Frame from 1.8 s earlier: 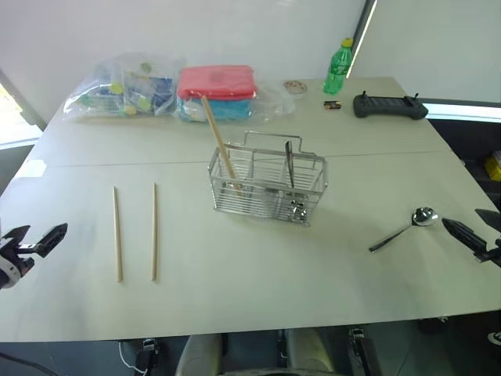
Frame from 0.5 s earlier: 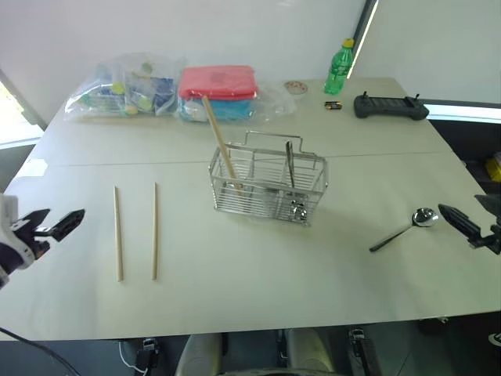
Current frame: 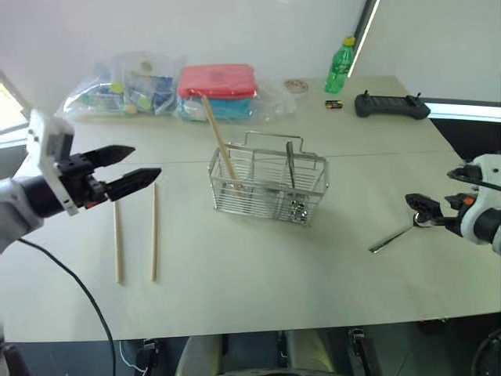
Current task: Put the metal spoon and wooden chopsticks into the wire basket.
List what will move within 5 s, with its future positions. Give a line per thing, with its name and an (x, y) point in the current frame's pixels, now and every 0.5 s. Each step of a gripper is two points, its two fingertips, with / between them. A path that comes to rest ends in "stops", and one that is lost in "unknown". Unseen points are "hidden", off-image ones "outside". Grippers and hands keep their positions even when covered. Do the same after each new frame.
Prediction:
metal spoon: (406, 229) (406, 229) (406, 229) (406, 229) (406, 229) (406, 232) (412, 161) (326, 63) (299, 116) (304, 167) (306, 177)
left gripper: (136, 148)/(162, 169) (144, 145)/(171, 164) (192, 175)/(212, 212) (236, 186)/(247, 232) (255, 189)/(260, 237) (258, 190)/(262, 240) (249, 182)/(256, 227) (229, 161)/(241, 204) (225, 152)/(239, 195) (223, 140)/(239, 181) (138, 112)/(172, 124)
right gripper: (406, 196)/(445, 197) (410, 209)/(446, 215) (404, 217)/(438, 220) (393, 214)/(427, 220) (398, 215)/(423, 222) (412, 217)/(417, 219) (412, 142)/(416, 142) (322, 45)/(327, 42) (291, 105)/(297, 101) (292, 105)/(310, 95) (328, 97)/(343, 76)

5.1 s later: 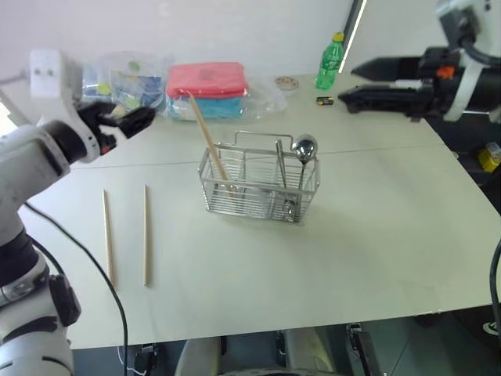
wooden chopstick: (117, 234) (117, 234) (117, 234) (120, 233) (125, 205) (132, 111) (227, 96) (242, 129) (241, 138) stops
left gripper: (117, 105)/(156, 110) (87, 190)/(116, 193) (98, 190)/(124, 190) (110, 191)/(124, 190) (112, 165)/(116, 165) (119, 58)/(123, 59) (238, 34)/(242, 37) (255, 33)/(286, 45) (132, 53)/(176, 61) (139, 163)/(172, 167) (140, 181)/(171, 183)
right gripper: (337, 96)/(350, 72) (323, 136)/(334, 113) (329, 148)/(338, 125) (332, 154)/(342, 130) (335, 153)/(344, 130) (342, 160)/(351, 137) (347, 159)/(359, 135) (351, 155)/(363, 133) (348, 161)/(360, 139) (349, 176)/(358, 152) (350, 172)/(361, 149)

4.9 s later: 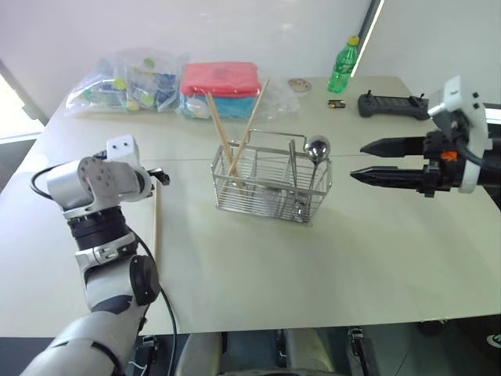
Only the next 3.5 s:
wooden chopstick: (154, 232) (154, 232) (159, 222) (147, 114) (176, 63) (242, 92) (244, 136) (246, 157)
left gripper: (139, 179)/(169, 182) (146, 187)/(176, 189) (149, 186)/(160, 186) (127, 74)/(132, 74) (164, 17)/(169, 19) (251, 46)/(255, 49) (217, 100)/(229, 121) (183, 145)/(197, 180)
right gripper: (349, 174)/(359, 150) (353, 167)/(366, 146) (352, 165)/(366, 144) (353, 162)/(366, 141) (354, 160)/(368, 140) (355, 159)/(370, 139) (361, 166)/(374, 145) (367, 172)/(379, 151)

